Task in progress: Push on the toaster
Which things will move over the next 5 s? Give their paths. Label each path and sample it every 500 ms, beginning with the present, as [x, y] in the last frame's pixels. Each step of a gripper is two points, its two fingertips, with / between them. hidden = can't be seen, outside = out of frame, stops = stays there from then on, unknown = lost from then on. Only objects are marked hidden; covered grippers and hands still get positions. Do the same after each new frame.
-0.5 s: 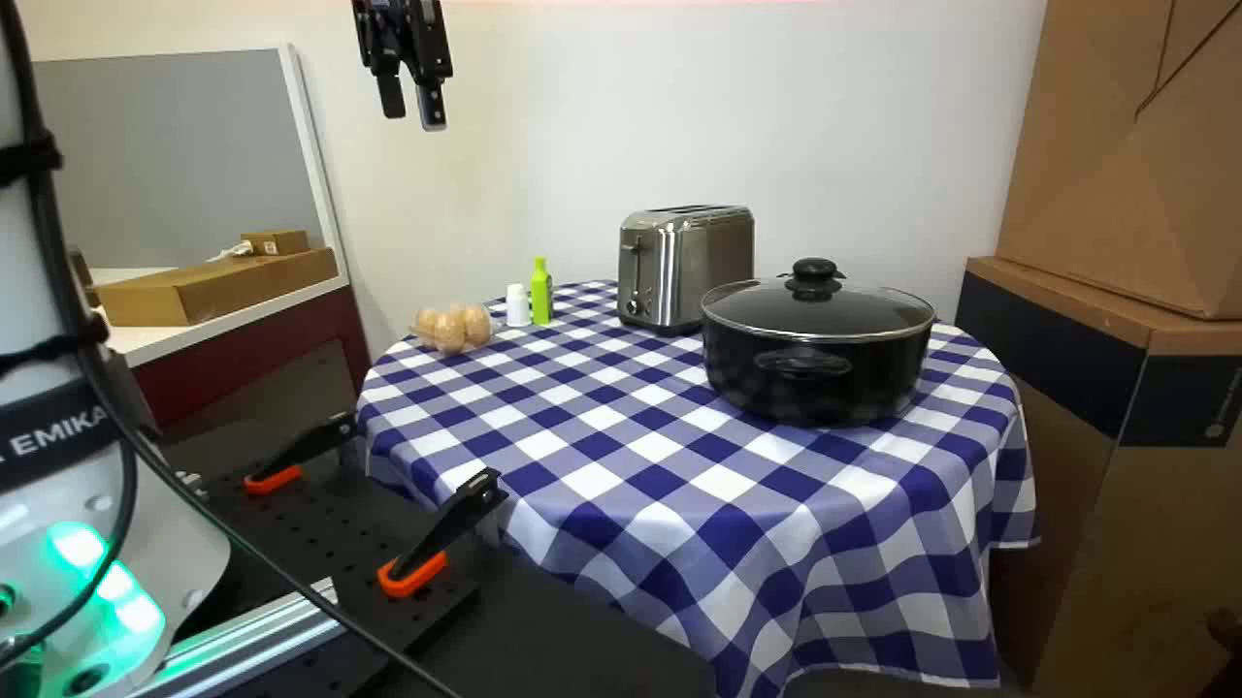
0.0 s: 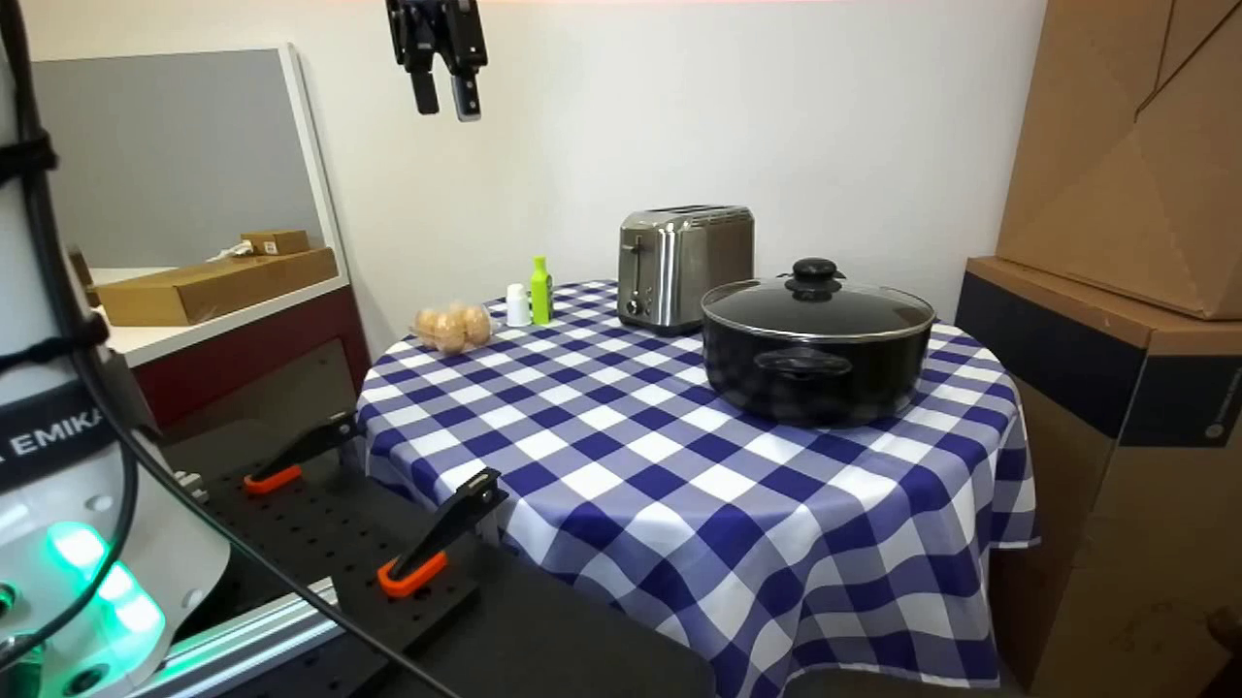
toaster lever: [631, 246] [631, 246] [631, 246] [631, 246] [631, 246] [631, 250] [633, 268] [634, 288] stops
gripper: [475, 122]/[436, 116] [563, 116]/[522, 120] [594, 134]/[579, 139] [612, 183]/[611, 183] [626, 211]/[625, 211] [638, 239]/[638, 239] [637, 265]/[636, 266] [639, 284]/[638, 285] [638, 284]/[637, 284] [607, 283]/[607, 283] [570, 274]/[569, 274]

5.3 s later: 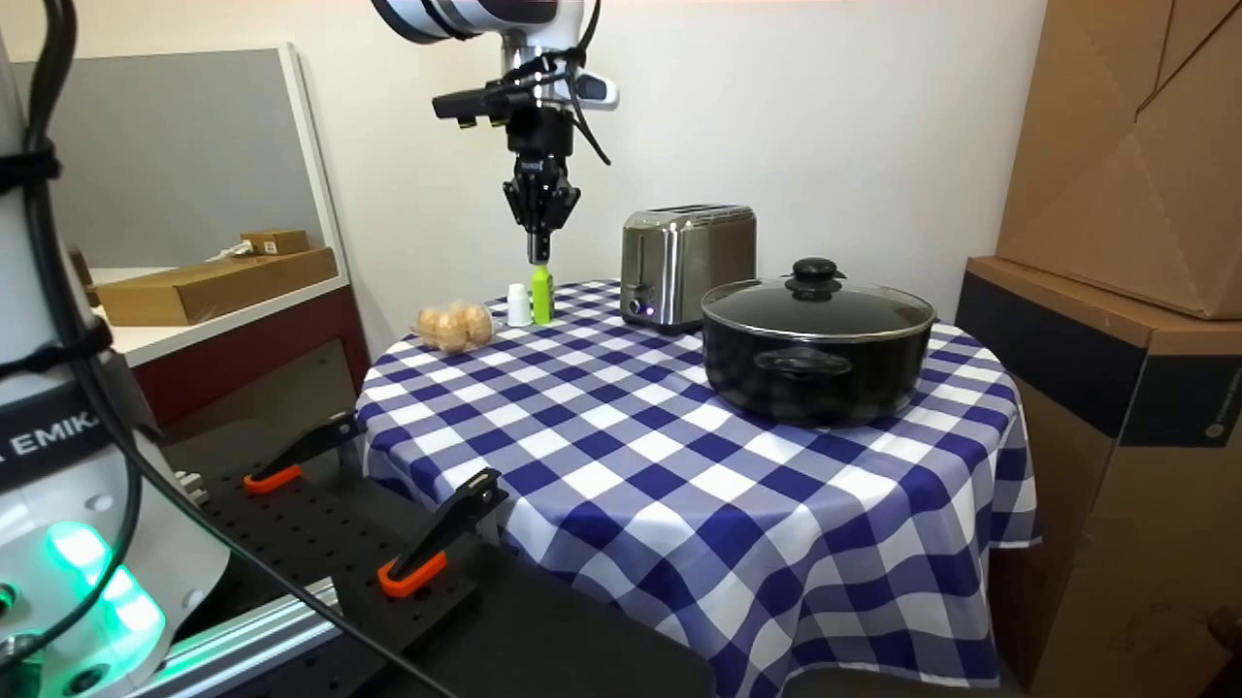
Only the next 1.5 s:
gripper: [543, 266]/[542, 266] [538, 242]/[520, 238] [540, 190]/[496, 185] [545, 164]/[494, 166]

